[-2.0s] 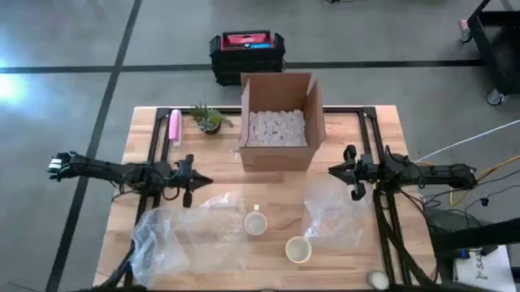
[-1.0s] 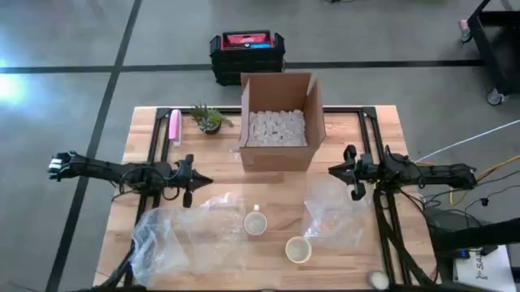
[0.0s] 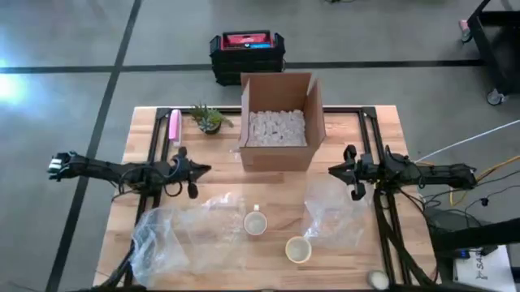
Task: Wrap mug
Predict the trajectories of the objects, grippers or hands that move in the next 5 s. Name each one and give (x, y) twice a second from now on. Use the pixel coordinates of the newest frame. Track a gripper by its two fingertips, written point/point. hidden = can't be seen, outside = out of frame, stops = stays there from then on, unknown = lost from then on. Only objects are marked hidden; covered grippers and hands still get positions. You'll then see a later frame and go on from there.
large bubble wrap sheet: (190, 238) (190, 238) (190, 238) (190, 238) (190, 236) (190, 226) (190, 222) stops
small bubble wrap sheet: (336, 213) (336, 213) (336, 213) (336, 213) (336, 213) (336, 213) (336, 213) (336, 213) (336, 213) (344, 204) (355, 188)
left gripper: (211, 166)/(211, 169) (211, 161)/(211, 164) (208, 180)/(206, 184) (213, 200)/(208, 211) (222, 198)/(219, 210) (229, 188)/(227, 193) (230, 183)/(229, 186) (228, 182)/(227, 185) stops
right gripper: (328, 169)/(328, 171) (328, 169)/(328, 171) (333, 163)/(333, 165) (333, 163)/(333, 165) (323, 168)/(323, 171) (309, 175)/(309, 179) (302, 192)/(304, 198) (301, 215)/(303, 225) (300, 232)/(302, 243) (308, 224)/(309, 228) (324, 199)/(325, 203)

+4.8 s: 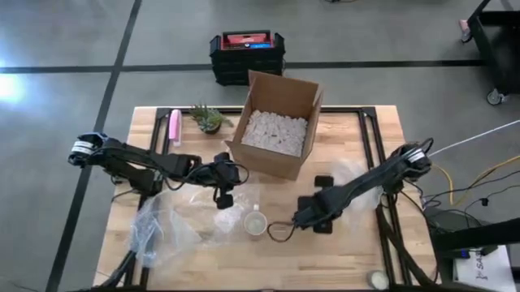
small bubble wrap sheet: (354, 193) (357, 181) (359, 169) (350, 165) (347, 166) (347, 168) (342, 166) stops
right gripper: (321, 206)/(322, 210) (329, 189)/(329, 193) (336, 173)/(336, 177) (323, 180)/(322, 191) (305, 177)/(306, 182) (305, 163)/(308, 166) (274, 210)/(275, 218) (262, 217)/(263, 225) (270, 212)/(271, 218) (296, 210)/(298, 214) (322, 207)/(324, 211)

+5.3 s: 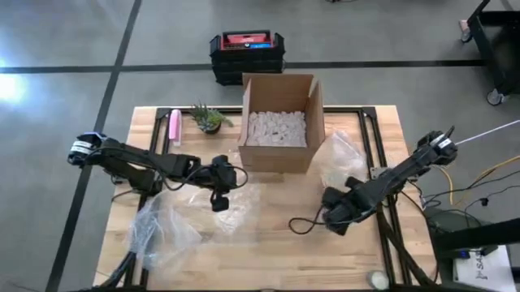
large bubble wrap sheet: (190, 221) (190, 221) (191, 222) (195, 223) (207, 226) (221, 226) (221, 223) (216, 222) (213, 221) (210, 219) (217, 223)
left gripper: (223, 185)/(222, 188) (223, 183)/(221, 190) (213, 192)/(209, 203) (203, 202)/(198, 215) (202, 210)/(198, 218) (199, 215)/(197, 219) (192, 217)/(189, 221) (193, 225)/(191, 228) (191, 224)/(188, 228) stops
right gripper: (338, 206)/(340, 209) (336, 202)/(341, 208) (294, 208)/(298, 219) (266, 213)/(267, 221) (274, 213)/(275, 217) (291, 213)/(292, 217) (288, 213)/(289, 219) (272, 217)/(275, 225) (269, 217)/(271, 223) (266, 217)/(266, 221) (286, 217)/(287, 221)

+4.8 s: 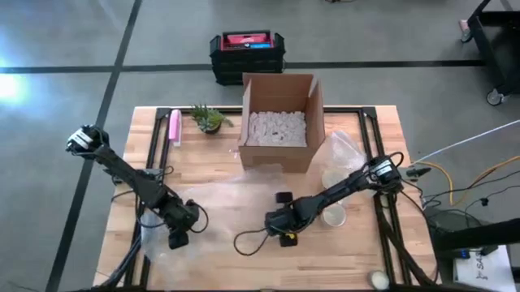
white mug: (333, 214) (333, 214) (333, 214) hidden hidden hidden hidden hidden hidden hidden (237, 213)
large bubble wrap sheet: (214, 221) (220, 225) (225, 225) (227, 226) (227, 227) (228, 228) (230, 229) (231, 230) stops
left gripper: (188, 224)/(185, 227) (189, 225)/(187, 229) (199, 225)/(191, 236) (202, 214)/(196, 225) (217, 209)/(211, 220) (231, 204)/(227, 216) (223, 203)/(219, 214) (215, 203)/(212, 212) (214, 205)/(212, 210) (215, 207)/(214, 209) (215, 209)/(214, 212)
right gripper: (280, 217)/(281, 221) (295, 217)/(296, 221) (321, 206)/(321, 217) (327, 216)/(331, 221) (321, 217)/(324, 222) (315, 218)/(317, 222) (296, 217)/(297, 221) (276, 216)/(278, 220) (256, 217)/(258, 221) (244, 215)/(246, 222) (259, 209)/(261, 221)

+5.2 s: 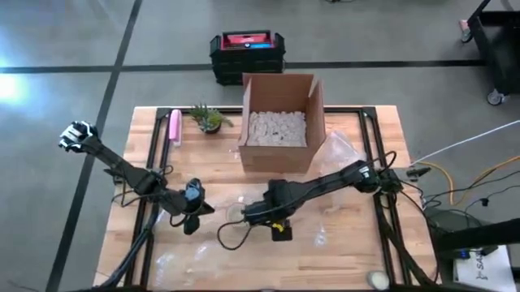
large bubble wrap sheet: (234, 232) (234, 232) (232, 233) (225, 234) (212, 236) (207, 238) stops
left gripper: (215, 210)/(214, 213) (215, 210)/(214, 213) (218, 211)/(218, 214) (223, 214)/(223, 216) (227, 216)/(226, 218) (227, 215)/(227, 218) (232, 214)/(230, 218) (236, 213)/(234, 217) stops
right gripper: (270, 207)/(271, 220) (295, 204)/(296, 217) (301, 205)/(301, 215) (286, 207)/(286, 212) (257, 208)/(257, 212) (242, 214)/(242, 218) (249, 211)/(249, 217) (257, 208)/(257, 216) (261, 209)/(261, 220) (245, 212)/(245, 219) (236, 210)/(236, 214)

